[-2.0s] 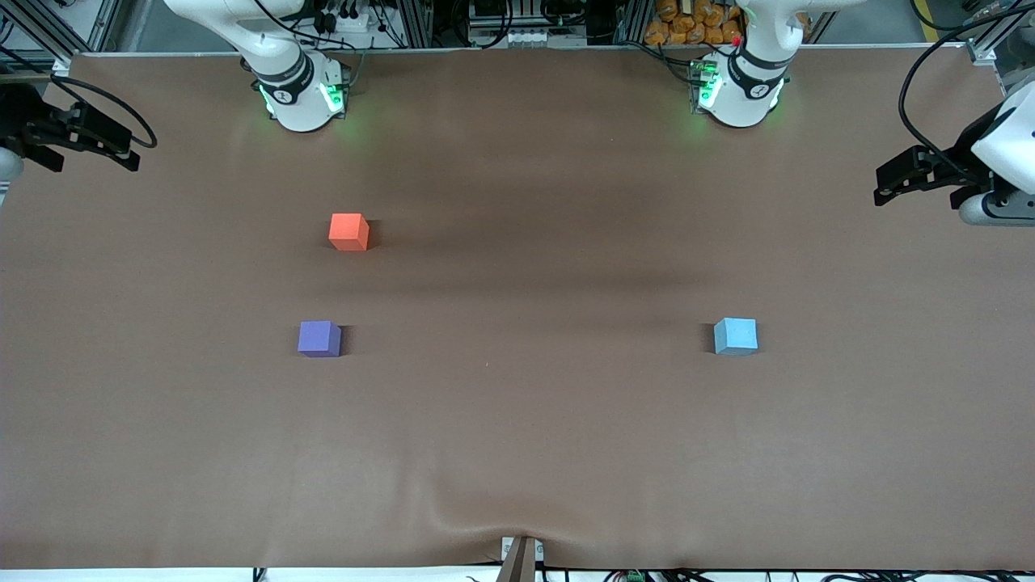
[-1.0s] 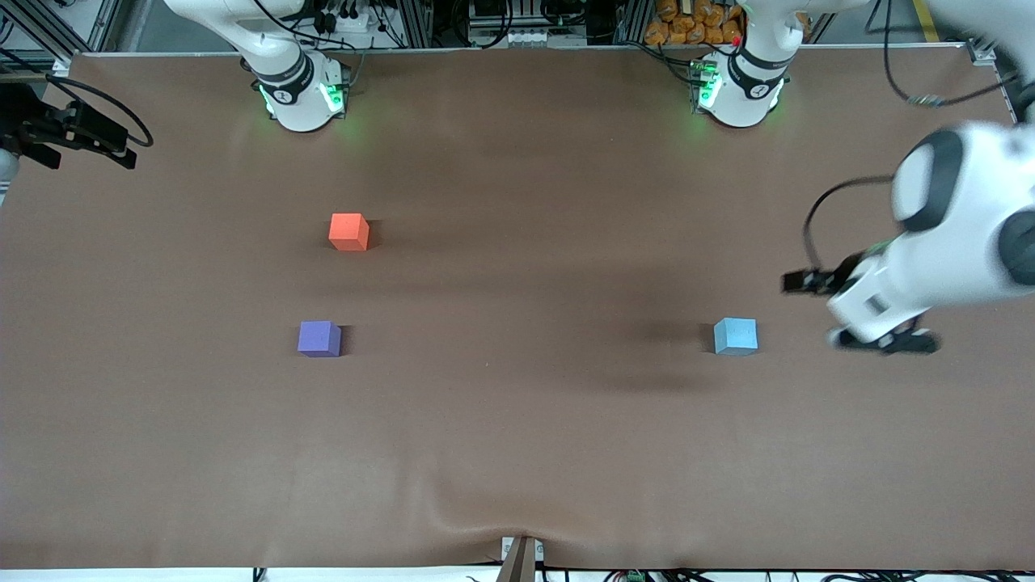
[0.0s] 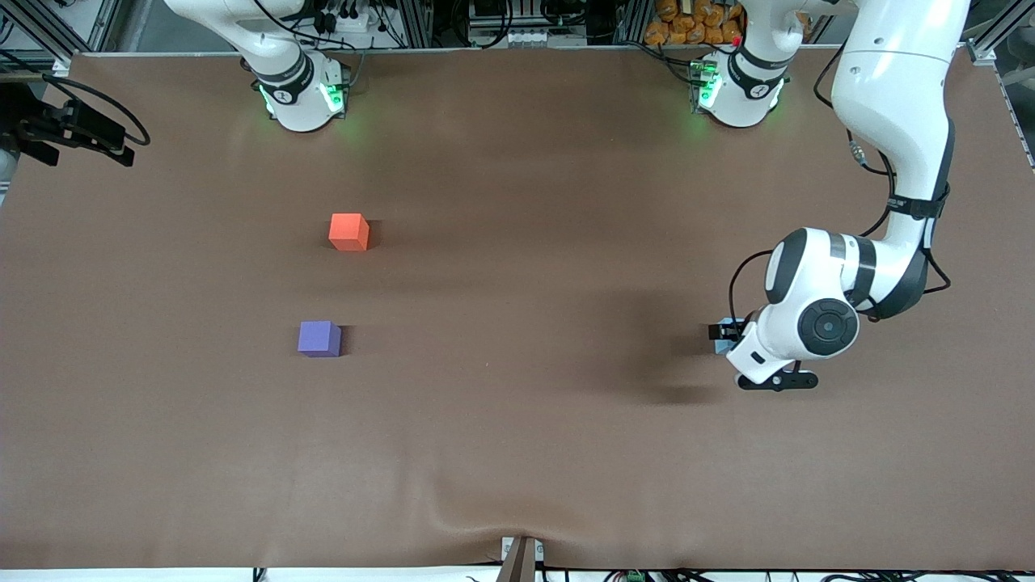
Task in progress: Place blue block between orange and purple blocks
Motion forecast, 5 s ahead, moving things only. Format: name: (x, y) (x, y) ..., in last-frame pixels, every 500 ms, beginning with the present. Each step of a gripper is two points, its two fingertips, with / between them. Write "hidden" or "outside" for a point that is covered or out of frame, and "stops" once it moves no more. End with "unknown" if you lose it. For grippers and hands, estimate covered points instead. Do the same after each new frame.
light blue block: (736, 336) (736, 336) (736, 336) hidden hidden hidden hidden hidden (492, 239) stops
robot's left gripper: (720, 333)/(767, 331) (712, 339)/(751, 337) (720, 342)/(749, 343) (639, 287)/(671, 287) (531, 234)/(560, 231) (488, 241)/(516, 237) (479, 239)/(507, 237) (468, 251)/(510, 247) (567, 314)/(618, 301) (728, 314)/(788, 303) (821, 272)/(888, 273)
robot's right gripper: (59, 159)/(129, 159) (59, 159)/(129, 159) (59, 159)/(129, 159) (59, 159)/(129, 159) (59, 158)/(129, 159) (58, 158)/(129, 159) (55, 158)/(125, 159) (56, 159)/(125, 160) (74, 174)/(142, 174) (162, 222)/(221, 218) (322, 240)/(374, 242)

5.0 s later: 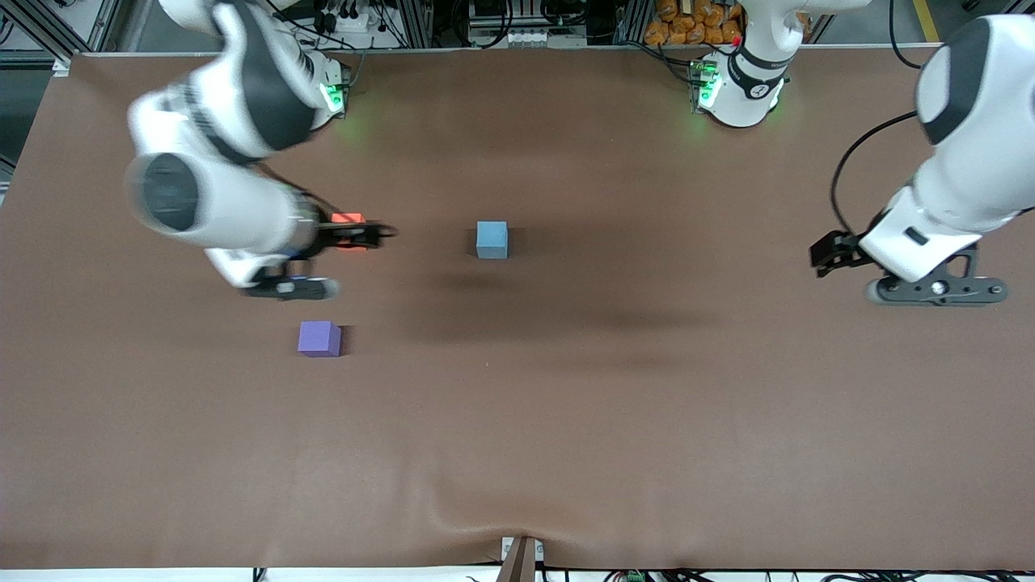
light blue block: (492, 239) (492, 239) (492, 240) (494, 240) (486, 247) (404, 295) (318, 301) (326, 294) (332, 288) stops
robot's left gripper: (822, 272)/(889, 272) (865, 233)/(934, 241) (863, 190)/(936, 197) (861, 179)/(930, 187) (873, 186)/(943, 192) (880, 192)/(951, 198) (885, 197)/(957, 203) stops
robot's right gripper: (324, 241)/(376, 242) (438, 242)/(482, 237) (464, 242)/(506, 242) (476, 240)/(516, 239) (480, 242)/(505, 242) (385, 293)/(412, 294) (302, 300)/(328, 302) (312, 284)/(337, 285) (318, 288)/(343, 289) (316, 287)/(349, 287) (282, 306)/(330, 303)

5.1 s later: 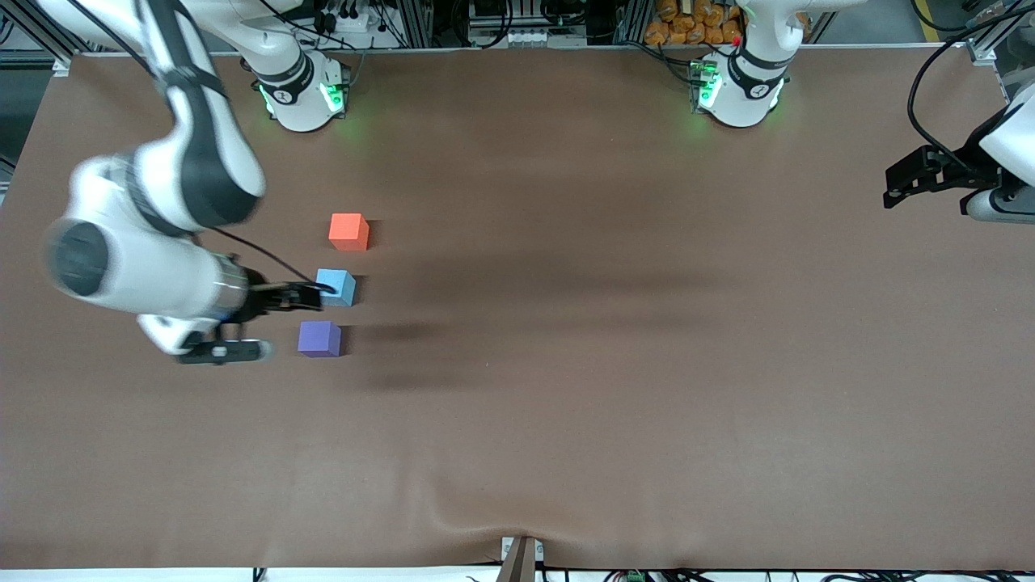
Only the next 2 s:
robot's right gripper: (267, 309)/(317, 305) (163, 298)/(221, 294) (94, 217)/(164, 214) (88, 180)/(158, 181) (91, 174)/(160, 176)

